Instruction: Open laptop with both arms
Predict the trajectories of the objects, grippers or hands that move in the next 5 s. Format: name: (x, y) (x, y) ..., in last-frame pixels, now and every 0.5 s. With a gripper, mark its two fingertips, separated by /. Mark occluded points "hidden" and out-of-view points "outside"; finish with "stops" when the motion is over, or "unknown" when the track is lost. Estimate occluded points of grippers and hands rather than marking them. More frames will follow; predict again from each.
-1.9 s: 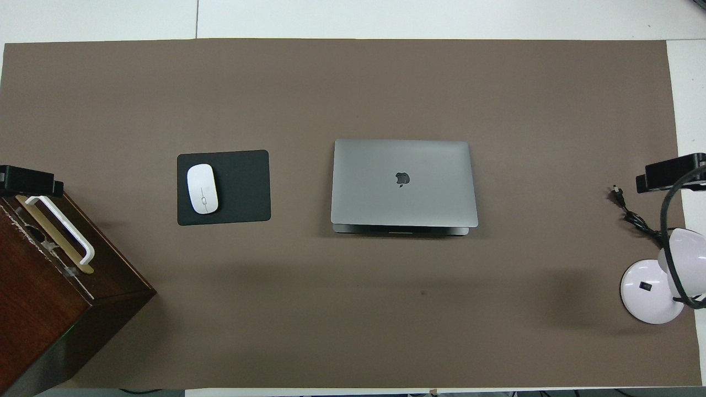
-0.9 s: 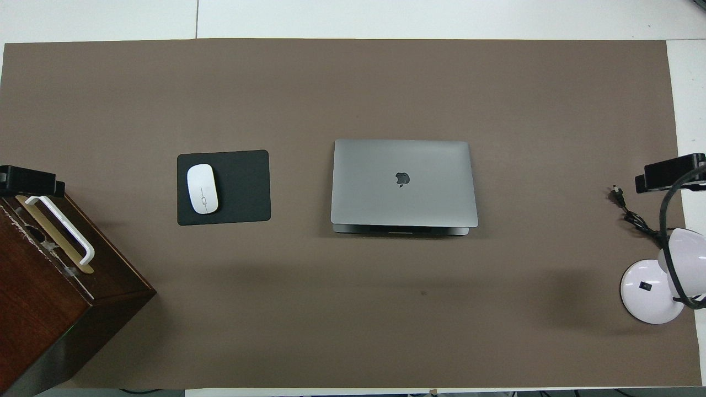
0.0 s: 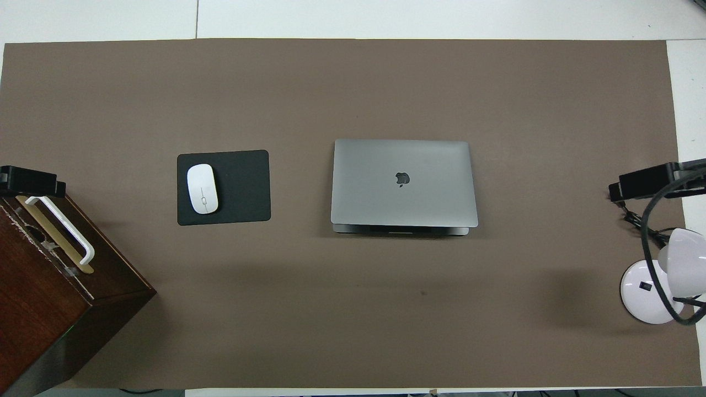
robot's left gripper: (57, 189)/outside (55, 190)/(4, 190) (38, 171)/(37, 171) (84, 170)/(84, 170) (166, 216)/(165, 216) (213, 234)/(213, 233) (265, 232)/(264, 232) (308, 243)/(308, 242) (323, 248)/(322, 248) (333, 238)/(332, 238) (338, 229)/(337, 229)
robot's right gripper: (678, 187)/(614, 193) (599, 179)/(539, 196) (558, 176)/(504, 189) (559, 172)/(508, 181) (537, 187)/(493, 175) (486, 206)/(456, 170) (445, 217)/(424, 175) (443, 216)/(430, 170) (439, 225)/(426, 178) (425, 214)/(418, 169) (424, 208)/(422, 165)

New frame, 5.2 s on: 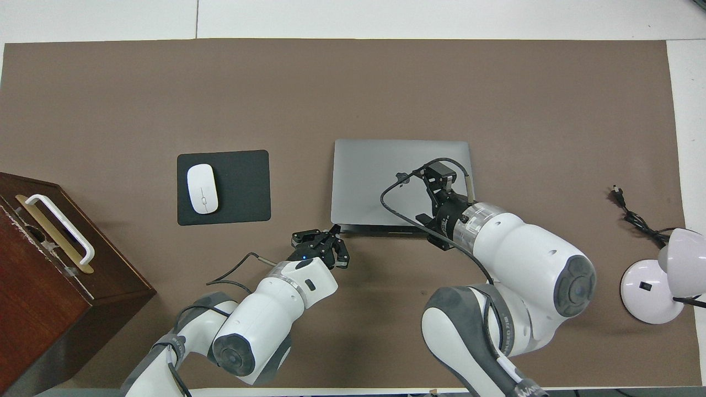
robot's right gripper: (419, 214)/(416, 174) (418, 230)/(414, 192) (419, 231)/(414, 192) (419, 230)/(415, 191) (419, 227)/(414, 189) (416, 222)/(411, 184) (415, 209)/(409, 171) (415, 188)/(412, 147) (421, 169)/(418, 128) (425, 148)/(424, 105) (427, 127)/(427, 82)

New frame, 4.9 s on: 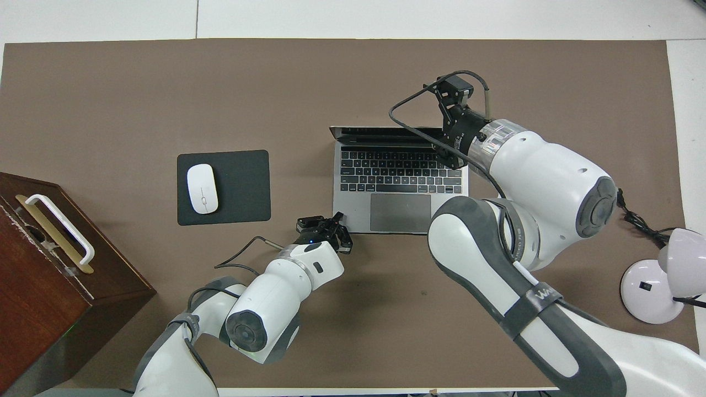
robot's left gripper: (340, 214)/(340, 214) (340, 214)/(340, 214) (340, 214)/(340, 214) (341, 213)/(341, 213) (345, 207)/(344, 206) (332, 198)/(332, 198) (300, 200)/(300, 200) (212, 200)/(211, 200) (134, 214)/(105, 211) (106, 207)/(51, 204) (63, 189)/outside
robot's right gripper: (427, 131)/(427, 86) (435, 114)/(435, 68) (443, 110)/(443, 63) (441, 110)/(441, 63) (442, 126)/(437, 78) (441, 142)/(432, 93) (463, 149)/(443, 104) (500, 152)/(463, 125) (549, 169)/(501, 161) (575, 197)/(522, 195) (593, 194)/(537, 192)

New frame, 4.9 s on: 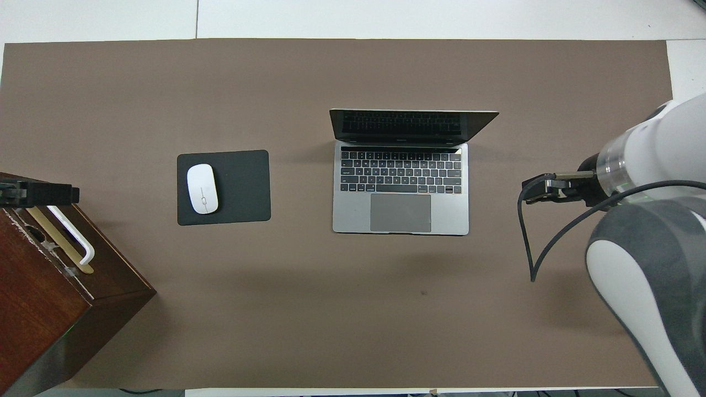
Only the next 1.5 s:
robot's left gripper: (71, 194)/(9, 193) (54, 191)/outside (65, 198)/(0, 196) (71, 197)/(8, 196)
robot's right gripper: (585, 200)/(530, 198) (655, 183)/(594, 178) (666, 173)/(605, 168) (657, 163)/(597, 158)

